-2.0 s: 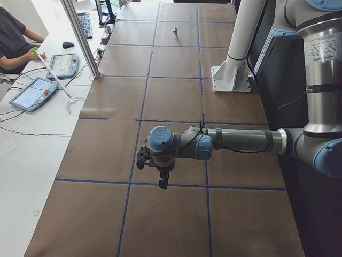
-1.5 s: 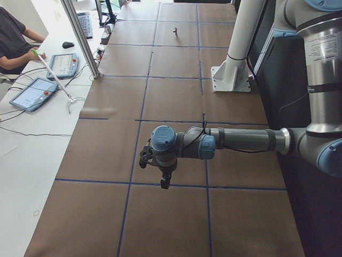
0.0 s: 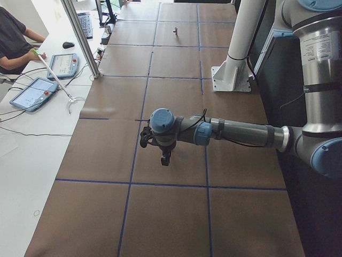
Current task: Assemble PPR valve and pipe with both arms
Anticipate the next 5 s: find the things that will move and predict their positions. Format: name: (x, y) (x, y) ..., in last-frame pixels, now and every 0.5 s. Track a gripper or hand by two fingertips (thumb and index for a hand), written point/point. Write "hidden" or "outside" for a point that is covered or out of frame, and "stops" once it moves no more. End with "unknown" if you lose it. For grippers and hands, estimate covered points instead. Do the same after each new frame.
white and brass PPR valve: hidden hidden (169, 141) (169, 141) (169, 141) (169, 141) (169, 138) (168, 135) (167, 128) (170, 100) (173, 75)
robot's left gripper: (168, 163)/(171, 145) (165, 143)/(169, 128) (162, 141)/(165, 127) (164, 140)/(168, 127) (164, 145)/(167, 132) (164, 144)/(167, 131) (166, 143)/(169, 132) (167, 140)/(169, 135) (166, 128)/(167, 123) (171, 94)/(172, 90) (172, 73)/(172, 70)

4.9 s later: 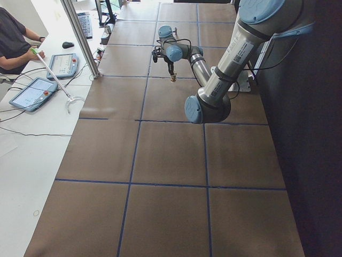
hand on the left: (36, 47)/(44, 53) (38, 48)/(45, 53) (39, 49)/(45, 53) (41, 50)/(46, 55) (42, 51)/(46, 56) (42, 53)/(46, 58) (41, 55)/(45, 61) (39, 57)/(44, 63) (39, 55)/(44, 62) (39, 54)/(43, 61) (42, 51)/(47, 56)
hand on the right: outside (37, 46)/(44, 50) (37, 46)/(43, 50) (35, 46)/(42, 50) (34, 46)/(40, 49) (35, 47)/(41, 51) (36, 49)/(43, 54) (38, 51)/(45, 57) outside outside outside
robot's left gripper: (173, 75)/(173, 71) (169, 69)/(169, 66) (170, 69)/(170, 66) (171, 70)/(171, 66) (172, 70)/(171, 67) (172, 71)/(171, 65) (172, 66)/(172, 58) (174, 65)/(174, 55) (176, 67)/(176, 58) stops
robot's right gripper: (178, 2)/outside (178, 2)/outside (178, 2)/outside (178, 2)/outside (178, 2)/outside (178, 2)/outside (178, 2)/outside (177, 9)/(175, 7) (177, 20)/(174, 16) (177, 25)/(174, 20) (178, 28)/(175, 24)

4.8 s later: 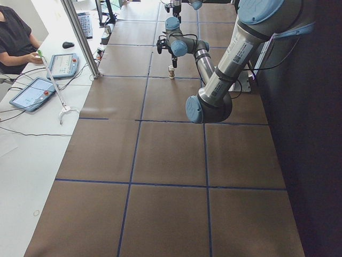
hand on the left: (39, 54)/(43, 60) (45, 49)/(51, 53) (52, 45)/(59, 45) (61, 43)/(69, 44) (66, 43)/(74, 44) (67, 42)/(75, 44) (67, 42)/(75, 44) (67, 42)/(75, 44) (53, 43)/(59, 47) (37, 45)/(39, 50) (35, 49)/(39, 55)
hand on the right: outside outside (55, 41)/(61, 39) (61, 42)/(68, 40) (65, 42)/(72, 41) (66, 42)/(72, 41) (66, 42)/(73, 41) (66, 42)/(73, 41) outside outside outside
robot's left gripper: (176, 68)/(175, 58) (175, 68)/(175, 58) (175, 68)/(175, 58) (175, 68)/(175, 58) (176, 68)/(176, 58) (177, 75)/(177, 65) (177, 79)/(177, 69) (178, 81)/(177, 70) stops
robot's right gripper: (178, 27)/(175, 22) (178, 30)/(174, 25) (177, 30)/(175, 27) (176, 30)/(175, 28) (173, 35)/(172, 33) (174, 48)/(175, 47) (173, 55)/(174, 54) (173, 56)/(175, 55) (172, 59)/(173, 57) stops

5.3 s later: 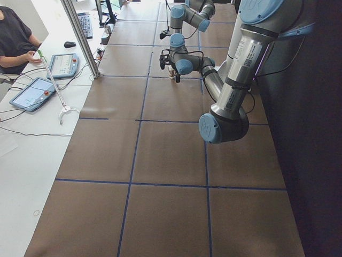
robot's left gripper: (178, 82)/(178, 72) (178, 82)/(178, 72) (178, 82)/(178, 72) (179, 82)/(178, 72) (178, 82)/(178, 71) (178, 82)/(178, 72) (178, 83)/(178, 72) (174, 88)/(174, 77) (167, 105)/(170, 94) (159, 123)/(165, 111) (158, 149)/(167, 135)
robot's right gripper: (173, 62)/(175, 60) (173, 62)/(175, 60) (172, 62)/(174, 60) (172, 62)/(173, 60) (172, 63)/(173, 61) (171, 63)/(174, 59) (170, 59)/(175, 55) (173, 42)/(177, 39) (168, 30)/(170, 25) (166, 13)/(166, 8) (168, 2)/outside

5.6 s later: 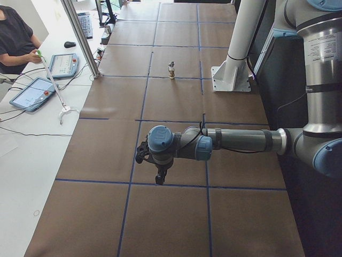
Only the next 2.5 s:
robot's left gripper: (163, 180)/(169, 162) (167, 187)/(171, 168) stops

